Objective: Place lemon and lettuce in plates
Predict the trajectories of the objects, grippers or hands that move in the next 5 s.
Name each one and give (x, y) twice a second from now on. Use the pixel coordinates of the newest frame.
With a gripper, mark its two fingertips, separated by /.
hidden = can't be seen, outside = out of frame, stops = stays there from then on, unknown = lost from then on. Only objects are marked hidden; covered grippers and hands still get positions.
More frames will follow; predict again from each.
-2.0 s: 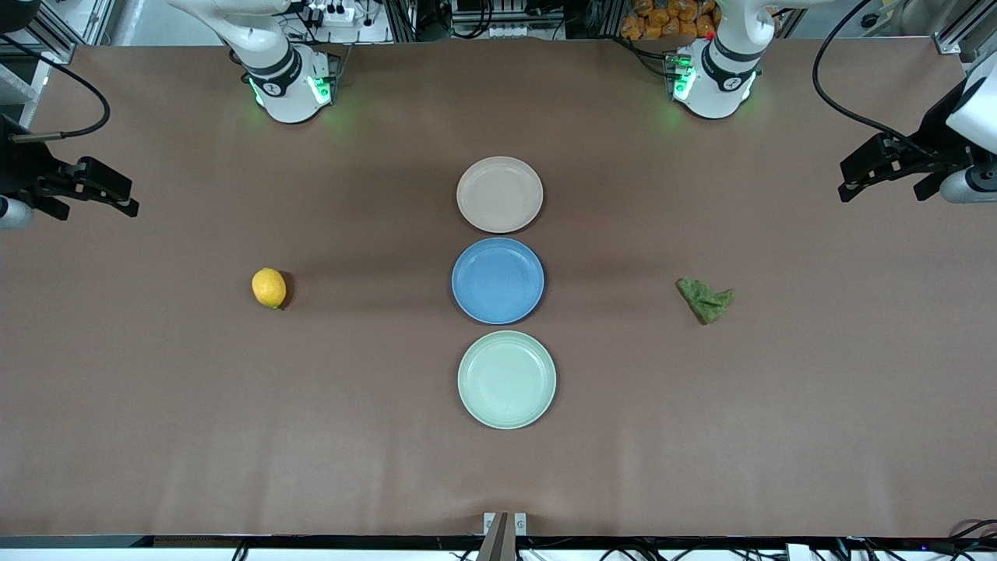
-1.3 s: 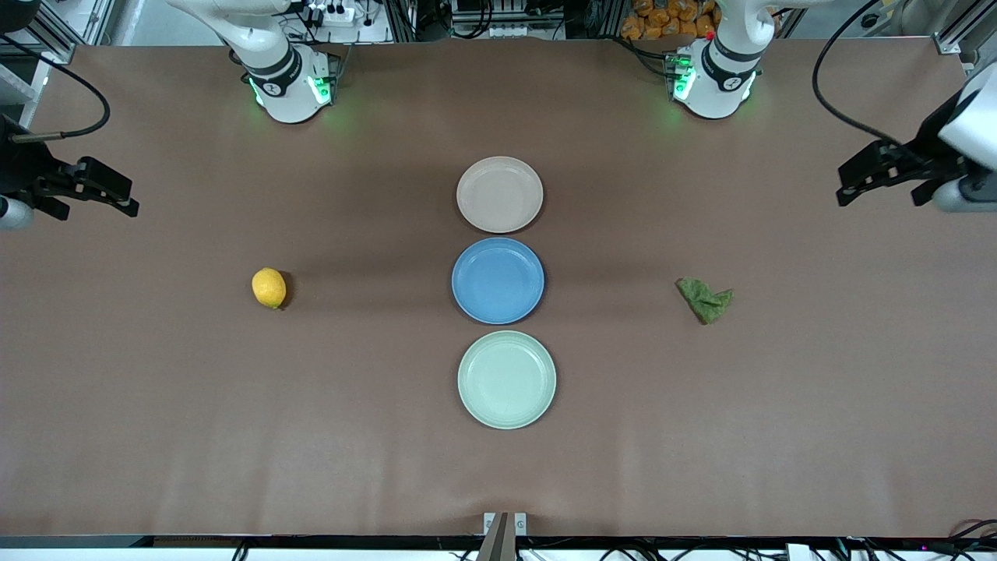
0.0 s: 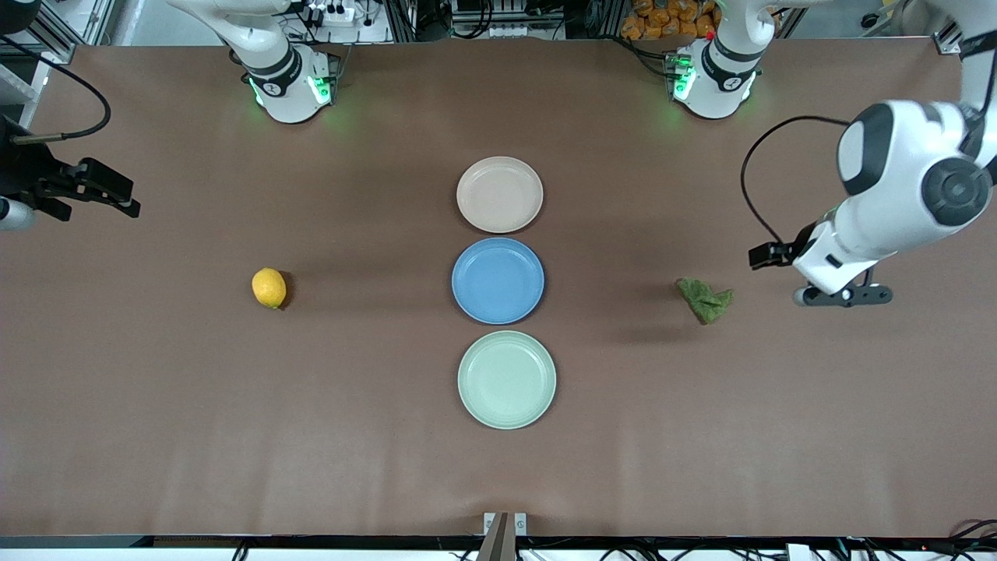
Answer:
yellow lemon: (269, 288) (269, 288) (269, 288) (269, 288) (269, 288) (269, 288) (271, 287) (289, 281) (362, 257) (438, 222) (479, 202)
green lettuce leaf: (704, 299) (704, 299) (704, 299) (704, 299) (704, 299) (700, 305) (658, 322) (595, 344) (544, 359) (526, 365) (520, 369)
robot's left gripper: (754, 267)/(803, 265) (727, 300)/(770, 299) (694, 311)/(735, 310) (684, 305)/(724, 304) (686, 302)/(715, 302) (696, 307)/(699, 307) (656, 326)/(658, 326) (600, 354)/(602, 354) (526, 360)/(528, 360) (524, 368)/(526, 368) (515, 365)/(534, 366)
robot's right gripper: (73, 215)/(136, 212) (84, 223)/(146, 219) (163, 259)/(214, 255) (211, 282)/(255, 280) (236, 287)/(275, 286) (249, 285)/(286, 285) (258, 286)/(283, 286) (273, 278)/(297, 279) (350, 256)/(376, 262) (422, 217)/(448, 227) (471, 191)/(496, 203)

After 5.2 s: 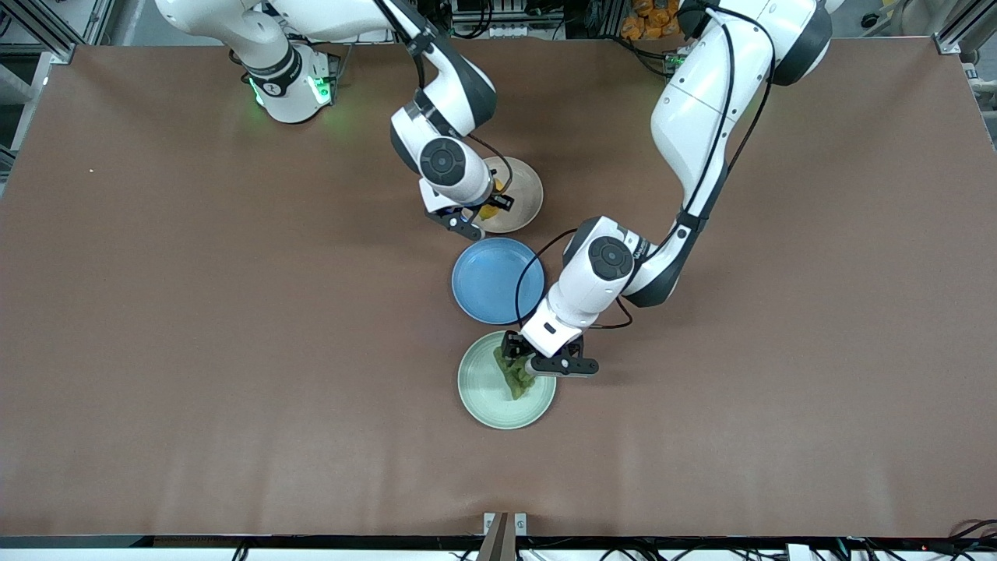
robot's left gripper: (507, 363)/(536, 365) (541, 369)/(588, 369) (669, 344)/(725, 339) (760, 285)/(821, 276) (790, 234)/(854, 224) (828, 217)/(893, 208) stops
robot's right gripper: (478, 190)/(502, 202) (480, 189)/(505, 201) (480, 191)/(515, 208) (454, 220)/(495, 234) (368, 236)/(416, 247) (269, 253)/(324, 257) (171, 247)/(233, 245) (119, 226)/(186, 225) (114, 235)/(181, 232) (125, 229)/(192, 225) (132, 222)/(197, 216)

